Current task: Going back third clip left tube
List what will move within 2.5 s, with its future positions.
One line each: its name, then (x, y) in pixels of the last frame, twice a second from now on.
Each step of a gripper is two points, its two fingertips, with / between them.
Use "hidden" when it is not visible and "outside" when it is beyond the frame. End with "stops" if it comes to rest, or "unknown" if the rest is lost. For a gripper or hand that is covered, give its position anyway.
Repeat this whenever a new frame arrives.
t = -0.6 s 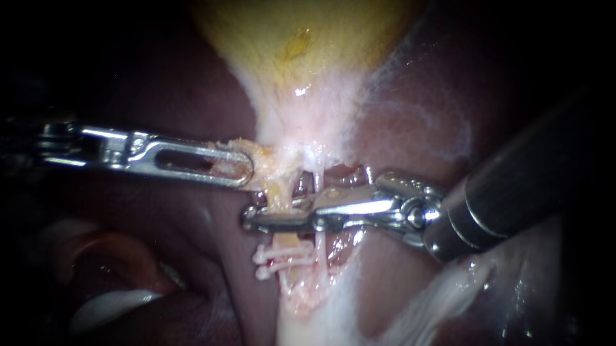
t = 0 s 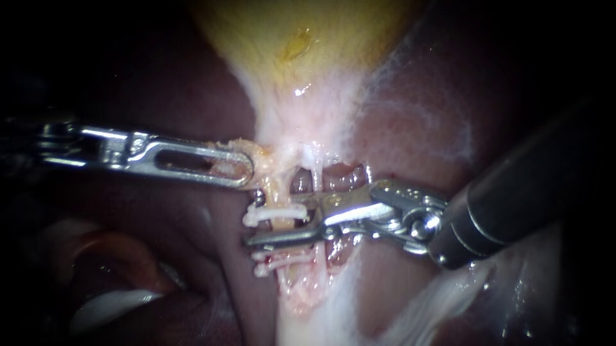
left gripper: (253, 172)/(248, 160) (252, 172)/(247, 159) (251, 171)/(246, 159) (253, 171)/(248, 158) (264, 169)/(259, 156) (276, 164)/(269, 152)
right gripper: (253, 197)/(244, 243) (292, 187)/(287, 235) (331, 177)/(329, 228) (373, 172)/(376, 231) stops

